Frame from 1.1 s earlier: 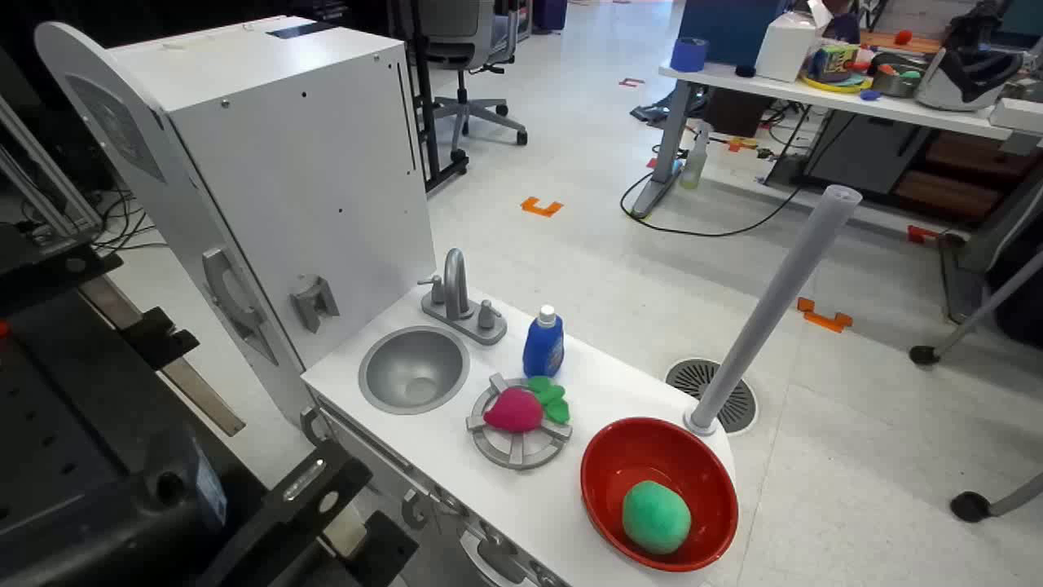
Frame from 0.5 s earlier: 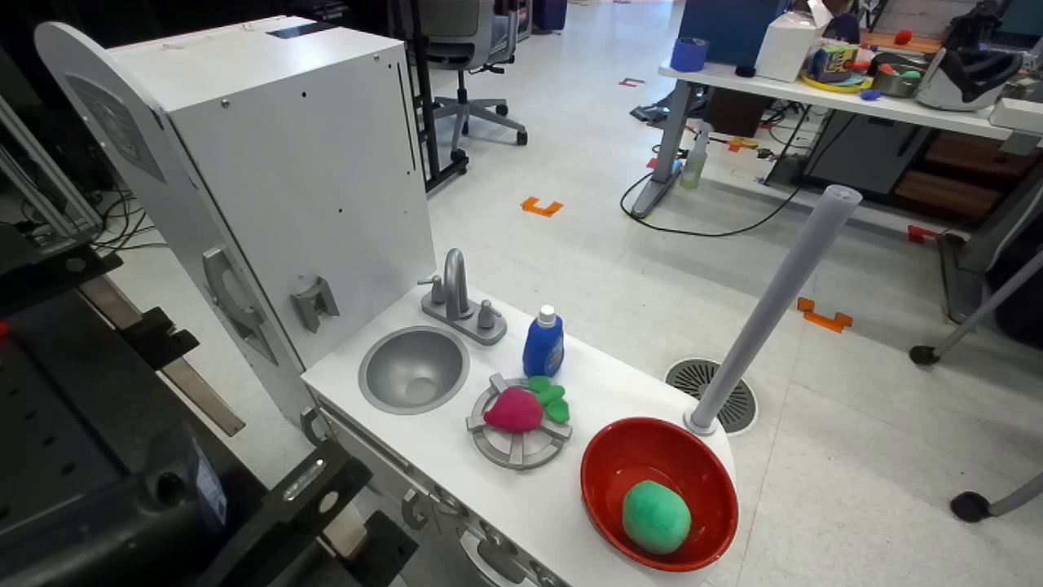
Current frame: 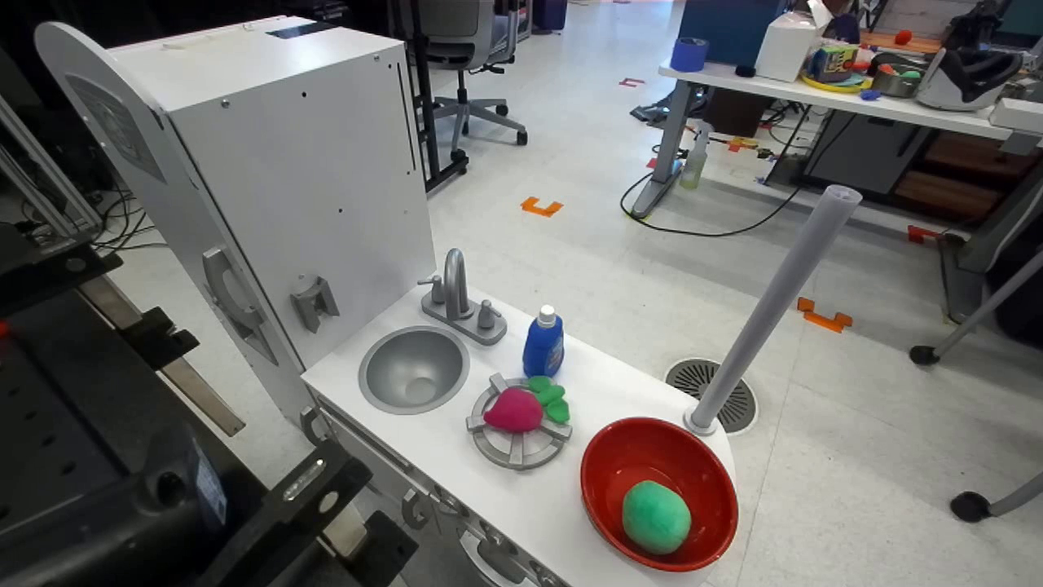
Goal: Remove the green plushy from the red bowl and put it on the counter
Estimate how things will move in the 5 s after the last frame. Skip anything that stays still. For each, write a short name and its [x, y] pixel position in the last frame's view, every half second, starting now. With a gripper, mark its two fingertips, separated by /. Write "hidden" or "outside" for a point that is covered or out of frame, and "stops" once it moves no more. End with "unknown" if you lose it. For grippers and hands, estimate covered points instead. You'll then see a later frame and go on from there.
green plush ball: [655, 517] [655, 517] [655, 517] [655, 517] [655, 517] [655, 517] [655, 517] [655, 517] [650, 512] [641, 482] [642, 452]
gripper: outside outside outside [721, 164]/[615, 126] [697, 354]/[628, 296] [727, 474]/[655, 408] [723, 515]/[653, 445] [695, 543]/[631, 472] [670, 531]/[635, 492] [650, 490]/[638, 477] [652, 454]/[637, 445]

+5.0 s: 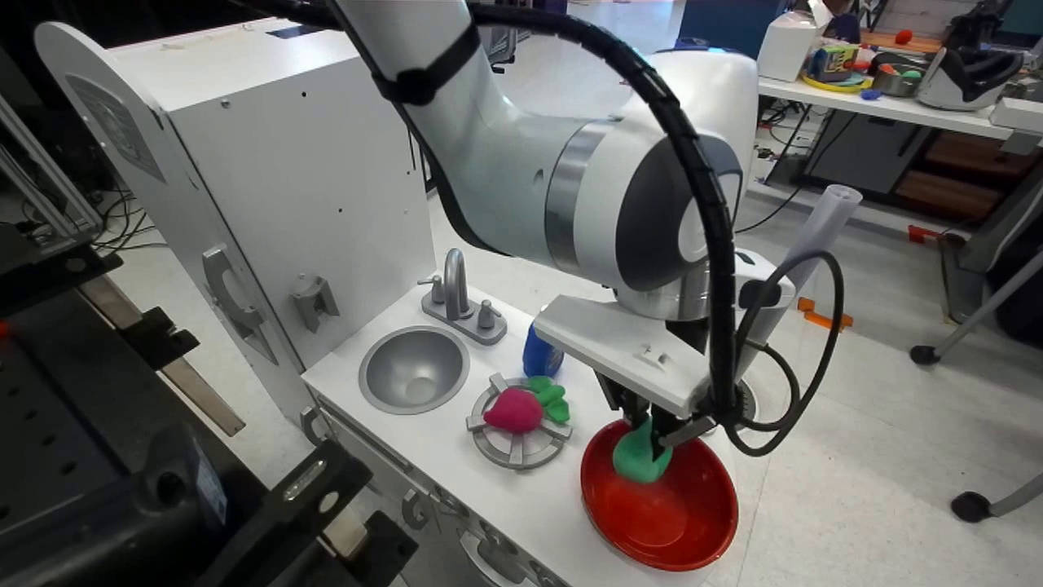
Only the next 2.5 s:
green plush ball: [642, 452] [599, 470] [555, 488] [542, 504] [550, 518] [550, 515]
red bowl: [658, 492] [658, 492] [658, 492] [666, 492] [679, 491] [687, 491]
gripper: [652, 454]/[637, 445] [618, 482]/[602, 473] [539, 488]/[524, 478] [571, 499]/[556, 491] [562, 518]/[548, 511] [570, 516]/[535, 498]

